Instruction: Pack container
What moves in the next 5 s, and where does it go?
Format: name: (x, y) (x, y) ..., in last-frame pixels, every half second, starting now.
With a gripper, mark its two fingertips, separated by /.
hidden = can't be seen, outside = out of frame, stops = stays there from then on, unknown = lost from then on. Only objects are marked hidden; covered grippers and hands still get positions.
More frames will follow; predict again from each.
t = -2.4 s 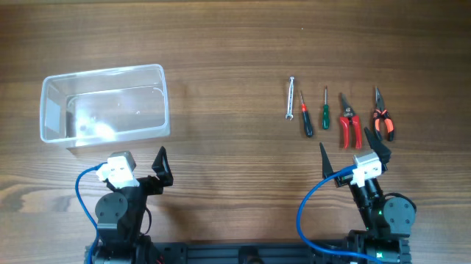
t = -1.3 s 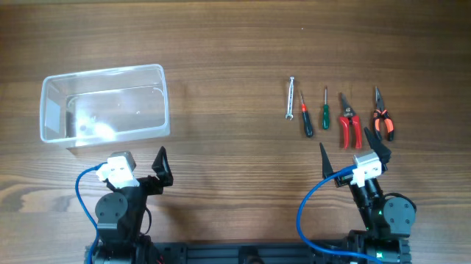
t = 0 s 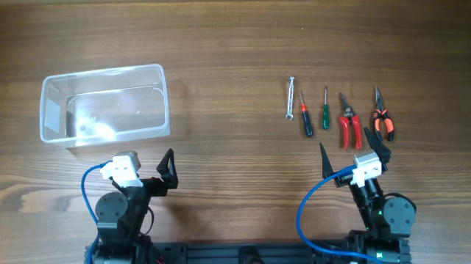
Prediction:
clear plastic container: (105, 105) (105, 105) (105, 105) (109, 104) (112, 104) (116, 103) (186, 108) (229, 112) stops
robot's left gripper: (134, 153)/(169, 151) (132, 131)/(167, 125) (125, 101)/(164, 97) (50, 99)/(94, 84) (18, 111)/(53, 105) (57, 111)/(57, 111) (163, 106)/(163, 106) (161, 112)/(174, 111) (93, 71)/(138, 60) (54, 80)/(99, 62) (54, 80)/(99, 62)
robot's right gripper: (322, 144)/(363, 129) (323, 143)/(363, 129) (325, 134)/(367, 117) (313, 92)/(343, 87) (311, 98)/(339, 97) (310, 106)/(336, 111) (319, 99)/(349, 105) (325, 91)/(357, 97) (394, 107)/(419, 121) (377, 121)/(398, 129) (370, 125)/(381, 128)

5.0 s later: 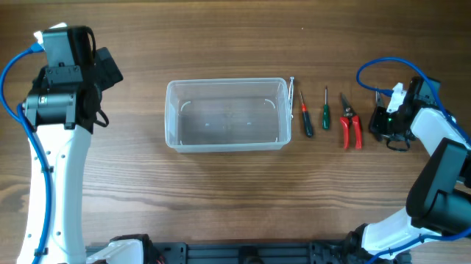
orange and black pliers: (381, 116) (399, 62) (208, 119) (209, 117) (210, 115) stops
red-handled snips: (350, 122) (350, 122) (350, 122) (350, 122) (350, 122) (350, 122) (348, 122) (315, 117) (274, 110) (250, 106) (250, 106)
robot's right gripper: (370, 125)/(381, 128) (384, 77)/(386, 77) (224, 126)/(224, 124) (247, 74)/(269, 44) (362, 109)/(385, 118) (329, 119)/(351, 123) (331, 132)/(347, 136) (311, 46)/(313, 45) (259, 106)/(260, 102) (344, 49)/(371, 50) (320, 112)/(334, 120)

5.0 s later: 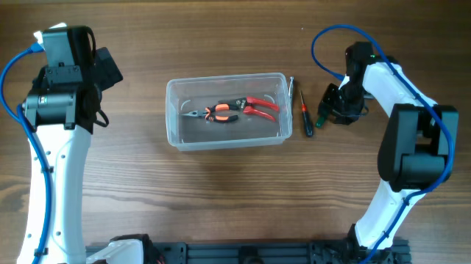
green screwdriver: (327, 110) (327, 95) (277, 116) (226, 137) (216, 141) stops
black and red screwdriver: (305, 115) (305, 115) (305, 115) (305, 115) (307, 115) (308, 115) (282, 118) (249, 123) (216, 127) stops
robot's right gripper: (320, 112)/(334, 120) (325, 99)/(328, 100) (205, 136)/(204, 134) (264, 46)/(279, 35) (311, 112)/(325, 112) (308, 124)/(310, 124) (257, 67)/(260, 64) (230, 122)/(230, 117) (270, 46)/(286, 34) (288, 82)/(301, 86) (297, 64)/(299, 64)

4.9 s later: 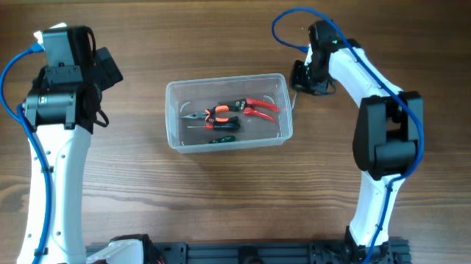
black and red screwdriver: (216, 127) (216, 127) (217, 136) stops
small silver wrench: (295, 95) (231, 118) (243, 114) stops
robot's right gripper: (295, 87)/(296, 87) (215, 118)/(215, 116) (203, 55)/(230, 14) (359, 48)/(433, 15) (327, 136)/(370, 124) (317, 145)/(355, 135) (317, 145)/(355, 135) (317, 144)/(355, 135) (334, 134)/(382, 123) (323, 140)/(365, 127) (320, 142)/(361, 130)

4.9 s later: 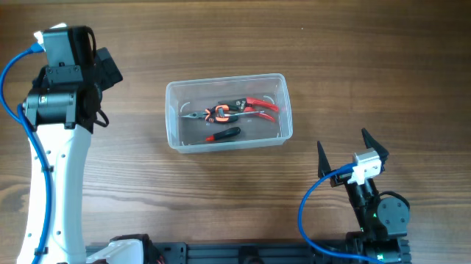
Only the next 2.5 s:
robot's left gripper: (54, 80)/(98, 63) (53, 87)/(99, 69) (96, 159)/(129, 141) (114, 162)/(146, 148) stops

